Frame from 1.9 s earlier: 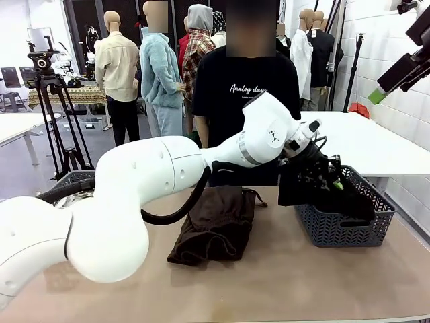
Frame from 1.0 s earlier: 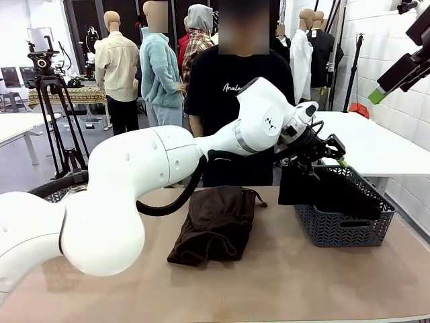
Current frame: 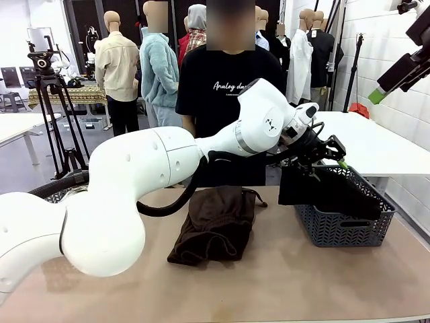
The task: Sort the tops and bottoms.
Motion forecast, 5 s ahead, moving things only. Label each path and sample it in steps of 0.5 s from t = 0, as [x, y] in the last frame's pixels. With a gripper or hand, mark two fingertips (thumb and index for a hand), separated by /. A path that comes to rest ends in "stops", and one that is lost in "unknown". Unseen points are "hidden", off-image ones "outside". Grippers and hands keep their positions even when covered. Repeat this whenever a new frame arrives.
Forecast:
robot's left gripper: [345, 166]/[322, 176] [345, 166]/[322, 176] [344, 165]/[322, 176] [312, 144]/[287, 148] [297, 144]/[271, 147] [292, 147]/[266, 150] [274, 142]/[250, 142] [208, 193]/[179, 186] [178, 213]/[148, 205] [180, 204]/[151, 198] [144, 199]/[119, 194]

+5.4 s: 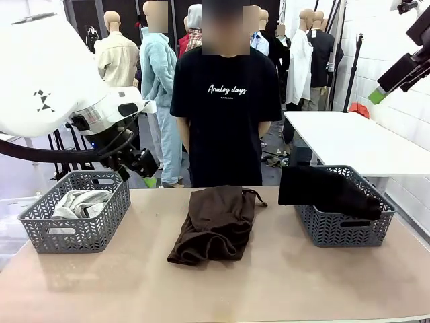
robot's left gripper: [152, 184]/[129, 178] [156, 178]/[135, 172] [147, 170]/[126, 165] [132, 179]/[111, 171] [123, 176]/[102, 168] stops
robot's right gripper: [401, 89]/[374, 100] [401, 89]/[374, 100] [401, 89]/[374, 100] [401, 89]/[374, 100] [401, 89]/[374, 100] [353, 93]/[330, 100] [272, 126]/[255, 128] [259, 152]/[243, 156] [257, 151]/[241, 154] [236, 182]/[215, 188] [232, 198]/[209, 203]

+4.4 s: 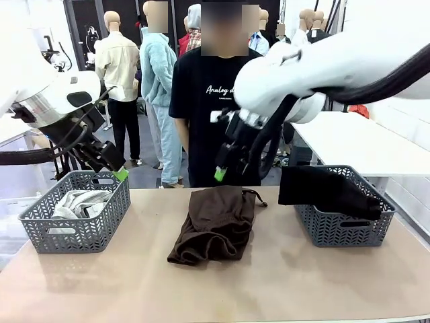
brown drawstring shorts: [216, 226] [216, 226] [216, 226] [216, 226] [216, 226] [216, 226] [216, 226] [216, 221] [214, 213] [214, 209] [214, 209]
robot's right gripper: [238, 174]/[217, 180] [233, 197]/[211, 202] [230, 199]/[207, 204] [229, 203]/[205, 209] [230, 216]/[206, 222] [229, 221]/[206, 227] [223, 223]/[211, 227] [220, 224]/[216, 225] [216, 196]/[213, 196] [221, 143]/[217, 144] [223, 154]/[219, 155]

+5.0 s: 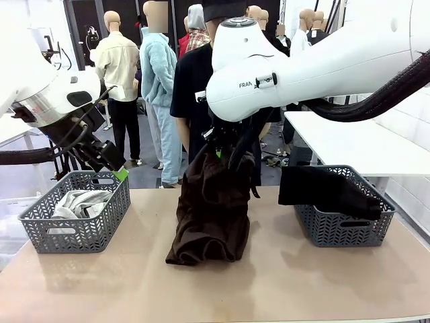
brown drawstring shorts: [214, 209] [221, 154] [227, 100] [211, 98] [216, 105] [212, 100] [213, 101] stops
robot's right gripper: [223, 154]/[219, 155] [233, 93]/[229, 95] [233, 19]/[228, 22] outside outside/[221, 0] stops

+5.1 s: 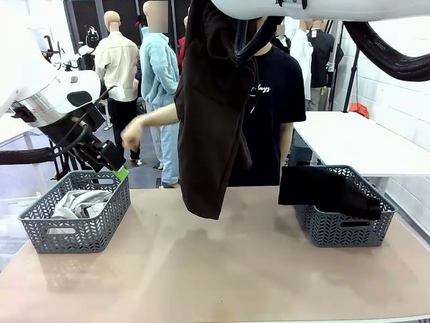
brown drawstring shorts: [214, 104] [214, 103] [214, 103] [214, 103] [214, 103] [214, 103] [216, 96] [253, 76] [304, 70] [245, 70] [319, 80]
hand on the left: [136, 148]/[129, 150] [132, 121]/[122, 116] outside outside outside outside outside outside outside outside outside
hand on the right: outside [282, 168]/[284, 174] [300, 150]/[303, 156] [332, 129]/[336, 139] [349, 129]/[356, 146] [343, 130]/[350, 148] [339, 129]/[347, 147] [334, 125]/[341, 143] [332, 122]/[339, 139] [327, 122]/[335, 139] [323, 122]/[331, 139]
robot's right gripper: outside/[222, 0] outside/[222, 0] outside/[222, 0] outside/[222, 0] outside/[222, 0] outside/[222, 0] outside outside outside outside outside

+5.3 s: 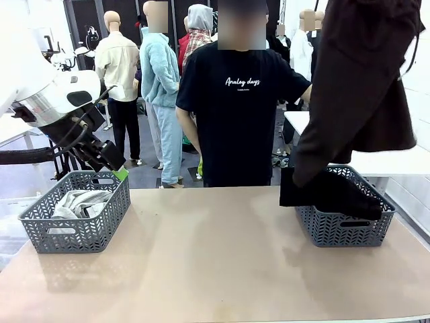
brown drawstring shorts: [363, 86] [368, 110] [359, 110] [349, 117] [338, 124] [327, 145] [326, 151] [329, 154] [330, 161] [329, 163] [331, 167]
hand on the right: [320, 122]/[329, 139] [294, 133]/[302, 135] [272, 168]/[273, 174] outside outside outside outside outside outside outside outside
robot's right gripper: outside [407, 7]/[400, 10] [375, 19]/[369, 22] [380, 18]/[374, 21] [338, 47]/[333, 48] [330, 104]/[325, 103] [332, 123]/[327, 123] [337, 134]/[332, 134] [336, 154]/[332, 153] [334, 156]/[330, 155] [342, 170]/[338, 170]

